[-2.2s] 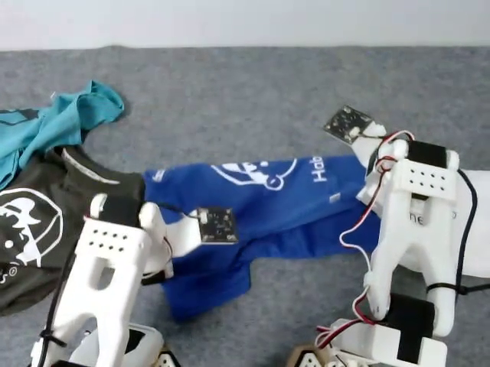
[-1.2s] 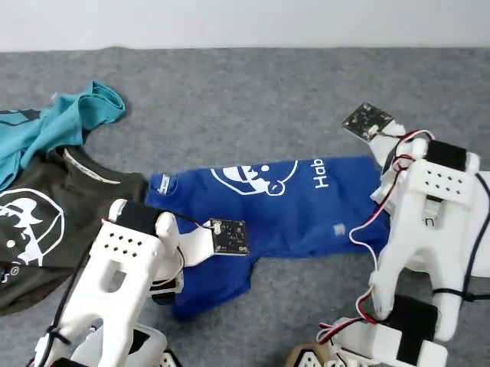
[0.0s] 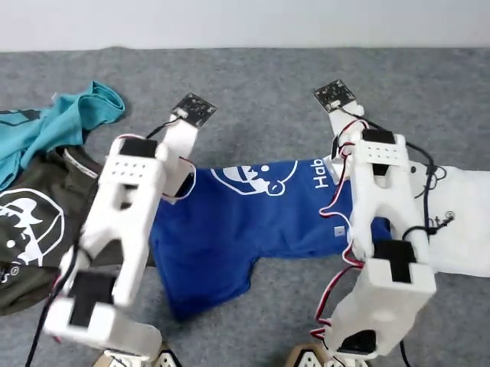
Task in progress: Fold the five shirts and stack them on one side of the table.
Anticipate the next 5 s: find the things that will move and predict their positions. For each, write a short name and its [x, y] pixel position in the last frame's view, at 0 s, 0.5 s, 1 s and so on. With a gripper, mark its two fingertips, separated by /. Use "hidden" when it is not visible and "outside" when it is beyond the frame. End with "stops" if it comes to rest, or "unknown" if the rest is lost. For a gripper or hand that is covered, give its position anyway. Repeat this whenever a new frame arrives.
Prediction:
left gripper: [167, 202]/[182, 206] [163, 205]/[178, 209] [160, 208]/[174, 212] [155, 213]/[169, 217] [146, 223]/[159, 226] [138, 233]/[149, 236] [130, 233]/[142, 236] [117, 234]/[129, 236] [80, 252]/[92, 251] stops
right gripper: [337, 171]/[354, 181] [340, 179]/[356, 191] [343, 187]/[358, 201] [349, 196]/[361, 212] [362, 211]/[370, 224] [374, 225]/[378, 237] [362, 217]/[369, 230] [336, 209]/[348, 222] [341, 198]/[354, 213] [364, 207]/[375, 224] [373, 228]/[378, 243]

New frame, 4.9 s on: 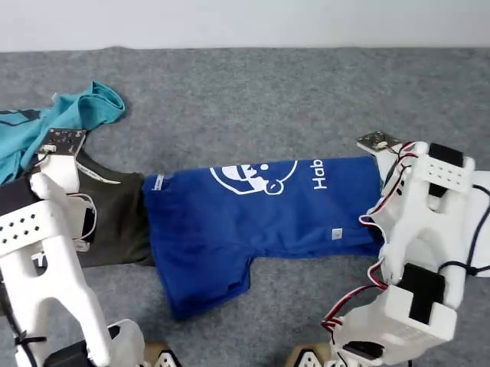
blue T-shirt with white print: [256, 222] [256, 222] [256, 221] [256, 220] [256, 220] [259, 218] [261, 217] [261, 216] [261, 216] [261, 212] [260, 211]
left gripper: [82, 254]/[93, 252] [82, 254]/[93, 252] [82, 254]/[93, 252] [86, 253]/[97, 252] [106, 248]/[116, 249] [167, 266]/[178, 280] [200, 274]/[208, 290] [220, 279]/[225, 293] [221, 282]/[222, 288] [217, 258]/[220, 263] [197, 228]/[201, 232]
right gripper: [374, 226]/[380, 243] [370, 234]/[373, 241] [368, 213]/[371, 218] [365, 158]/[369, 161] [367, 159]/[371, 162] [381, 164]/[384, 167] [383, 167]/[387, 170] [383, 167]/[387, 171] [383, 167]/[387, 171] [383, 166]/[387, 169] [385, 158]/[389, 161]

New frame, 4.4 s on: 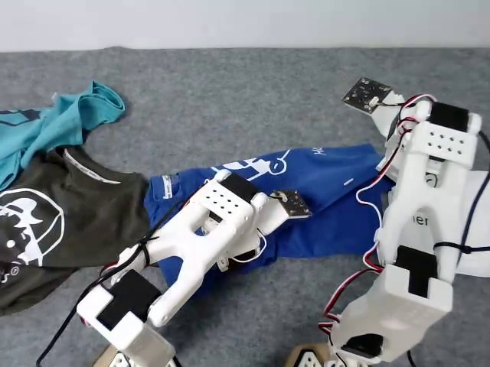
left gripper: [221, 265]/[224, 269] [201, 234]/[205, 238] [180, 203]/[185, 206] [160, 172]/[165, 175] [165, 189]/[170, 193] [170, 206]/[174, 210] [171, 232]/[174, 237] [166, 271]/[168, 277] [141, 257]/[148, 263] [116, 245]/[128, 251] [93, 249]/[104, 251]
right gripper: [383, 167]/[387, 171] [385, 159]/[389, 162] [387, 151]/[391, 154] [389, 143]/[393, 146] [380, 154]/[384, 158] [372, 166]/[376, 169] [366, 178]/[370, 182] [365, 193]/[369, 197] [359, 191]/[368, 201] [354, 187]/[366, 202] [350, 176]/[363, 190]

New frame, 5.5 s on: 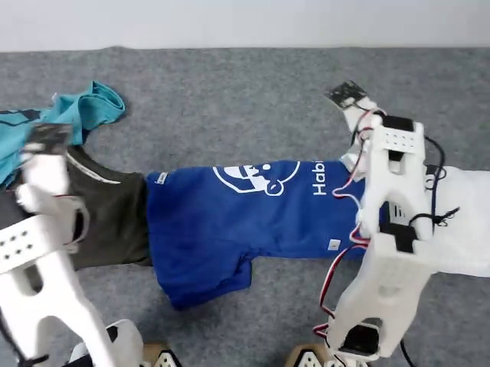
blue T-shirt with white print: [256, 221] [256, 221] [256, 221] [256, 221] [256, 220] [260, 216] [265, 211] [265, 211] [261, 215] stops
left gripper: [69, 252]/[81, 251] [8, 292]/[18, 286] outside outside outside outside outside outside outside outside outside
right gripper: [346, 164]/[359, 177] [300, 191]/[315, 204] [225, 268]/[242, 270] [194, 294]/[212, 294] [182, 300]/[191, 300] [188, 269]/[193, 269] [198, 235]/[203, 235] [210, 202]/[219, 204] [198, 212]/[214, 218] [210, 221]/[227, 224] [205, 220]/[222, 223]

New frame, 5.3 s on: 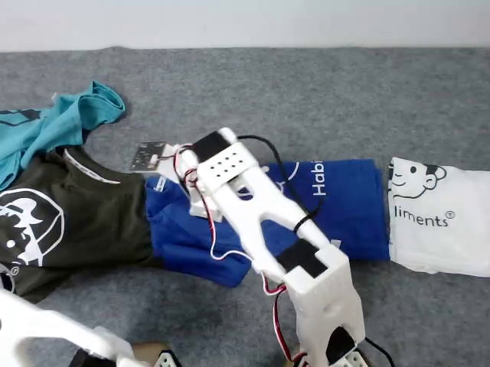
blue T-shirt with white print: [260, 216] [260, 216] [260, 216] [260, 216] [260, 216] [261, 215] [264, 212] [267, 210] stops
left gripper: [4, 307]/[14, 304] [4, 307]/[14, 304] [4, 307]/[14, 304] outside outside outside outside outside outside outside [47, 324]/[55, 324]
right gripper: [198, 218]/[216, 221] [181, 220]/[199, 221] [186, 229]/[204, 231] [199, 256]/[218, 258] [207, 288]/[222, 289] [208, 284]/[216, 284] [211, 248]/[217, 248] [228, 217]/[235, 219] [234, 200]/[244, 203] [241, 184]/[256, 191] [313, 168]/[325, 184]

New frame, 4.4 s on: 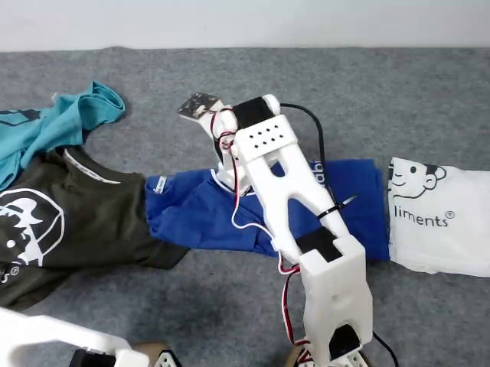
blue T-shirt with white print: [268, 209] [268, 209] [268, 209] [268, 209] [268, 209] [247, 209] [219, 209] [209, 209] [209, 210] [208, 212] [207, 214]
right gripper: [227, 187]/[243, 193] [299, 172]/[311, 186] [342, 171]/[349, 190] [342, 185]/[345, 202] [342, 190]/[345, 197] [273, 176]/[278, 180] [205, 188]/[210, 191] [171, 198]/[176, 201] [162, 205]/[170, 208] [168, 216]/[181, 221] [170, 216]/[186, 221]

